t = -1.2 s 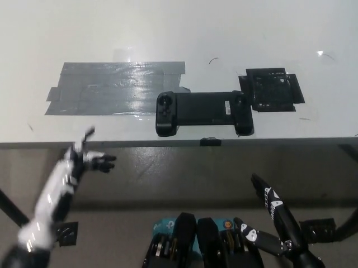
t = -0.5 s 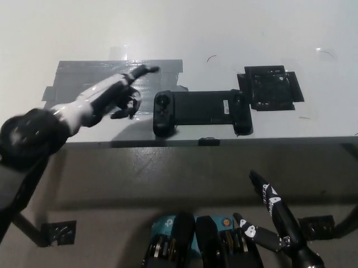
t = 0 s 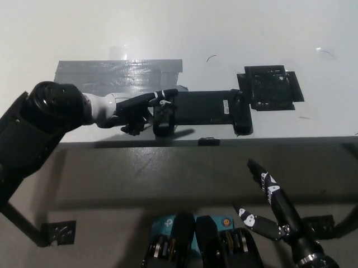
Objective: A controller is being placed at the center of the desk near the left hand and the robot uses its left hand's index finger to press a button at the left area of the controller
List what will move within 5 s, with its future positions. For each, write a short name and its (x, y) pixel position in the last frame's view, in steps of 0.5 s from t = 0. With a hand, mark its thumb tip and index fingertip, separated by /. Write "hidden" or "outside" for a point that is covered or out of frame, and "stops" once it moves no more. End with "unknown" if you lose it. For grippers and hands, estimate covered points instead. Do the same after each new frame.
left robot hand: (177, 92)/(176, 107) (169, 90)/(163, 105) (164, 84)/(160, 103) (168, 89)/(161, 105) (171, 93)/(162, 109) (170, 95)/(163, 110) (169, 98)/(163, 112) (166, 103)/(181, 114) (151, 151)/(171, 154) (140, 187)/(156, 181) (138, 188)/(145, 172)
right robot hand: (233, 205)/(249, 160) (233, 204)/(247, 159) (232, 203)/(246, 156) (231, 199)/(245, 154) (230, 196)/(245, 151) (231, 192)/(246, 148) (233, 189)/(247, 147) (234, 188)/(247, 148) (233, 191)/(247, 149) (231, 195)/(247, 149) (229, 198)/(247, 149)

